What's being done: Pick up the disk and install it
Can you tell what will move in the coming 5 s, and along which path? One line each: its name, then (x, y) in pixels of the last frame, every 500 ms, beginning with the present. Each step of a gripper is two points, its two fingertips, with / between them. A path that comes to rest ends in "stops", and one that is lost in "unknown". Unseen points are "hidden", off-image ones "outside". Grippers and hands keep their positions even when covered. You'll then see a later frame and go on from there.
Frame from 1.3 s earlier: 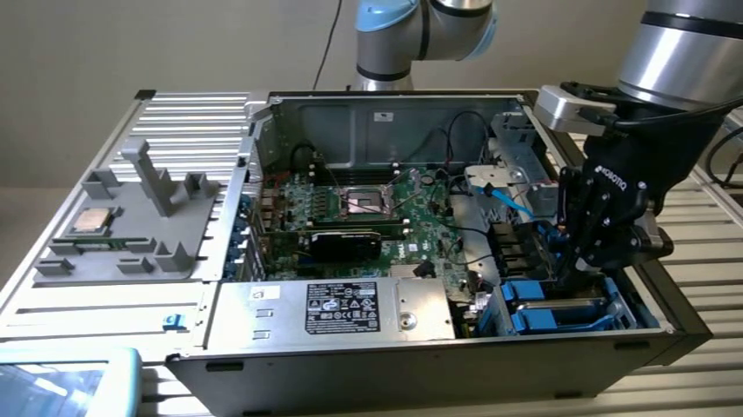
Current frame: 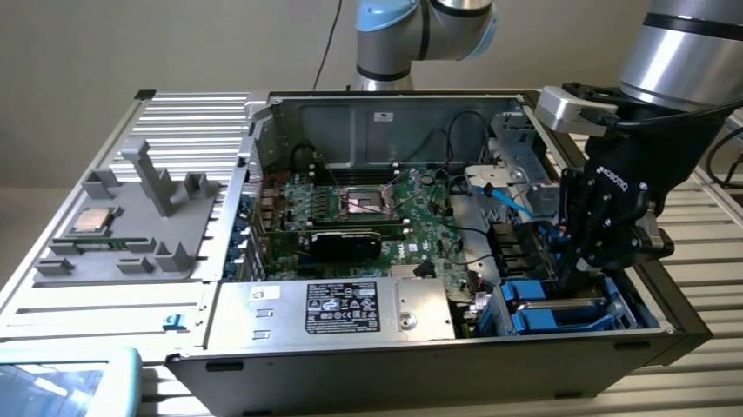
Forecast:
gripper: (570, 276)/(573, 280) (570, 276)/(573, 280) (570, 276)/(573, 281) (569, 277)/(572, 282) (569, 277)/(572, 282) (569, 274)/(575, 282) (575, 265)/(583, 276) (590, 255)/(599, 265) (598, 242)/(607, 253) (599, 231)/(608, 241) (588, 226)/(597, 235)

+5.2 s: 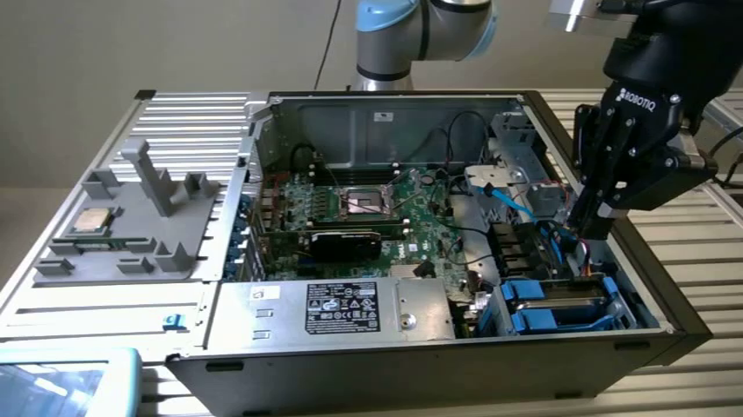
gripper: (583, 225)/(592, 234) (582, 224)/(590, 234) (582, 224)/(590, 234) (582, 224)/(590, 234) (575, 225)/(583, 234) (571, 225)/(579, 235) (567, 226)/(574, 235) (564, 228)/(572, 237) (562, 230)/(569, 239) stops

